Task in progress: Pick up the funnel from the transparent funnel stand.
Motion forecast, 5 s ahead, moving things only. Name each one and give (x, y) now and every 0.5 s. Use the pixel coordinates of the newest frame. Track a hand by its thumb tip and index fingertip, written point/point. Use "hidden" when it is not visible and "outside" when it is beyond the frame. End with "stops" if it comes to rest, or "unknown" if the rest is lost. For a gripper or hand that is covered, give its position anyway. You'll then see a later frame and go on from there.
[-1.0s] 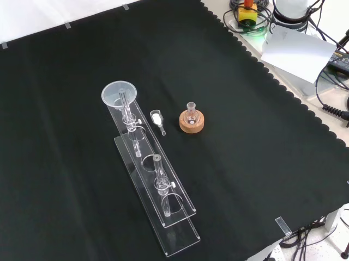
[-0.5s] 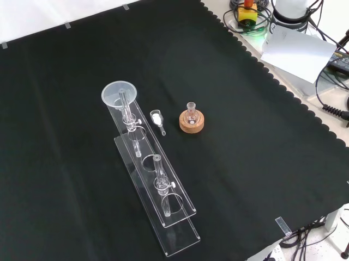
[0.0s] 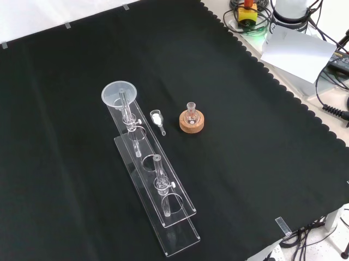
five-fingered robot hand: outside outside outside (151, 36)/(105, 27) (150, 48)/(101, 39) (148, 62)/(97, 55) (147, 77)/(93, 71) (147, 86)/(92, 83) (152, 94)/(95, 95) (153, 95)/(95, 98) (151, 98)/(93, 101)

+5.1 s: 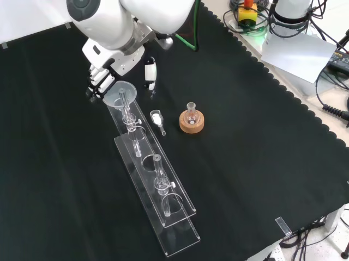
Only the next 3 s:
translucent plastic funnel: (120, 98) (120, 98) (120, 98) (120, 98) (121, 97) (123, 95) (123, 82)
five-fingered robot hand: (151, 98)/(92, 102) (148, 98)/(92, 104) (146, 99)/(92, 106) (144, 100)/(91, 108) (144, 100)/(93, 108) (145, 98)/(97, 104) (146, 86)/(96, 90)

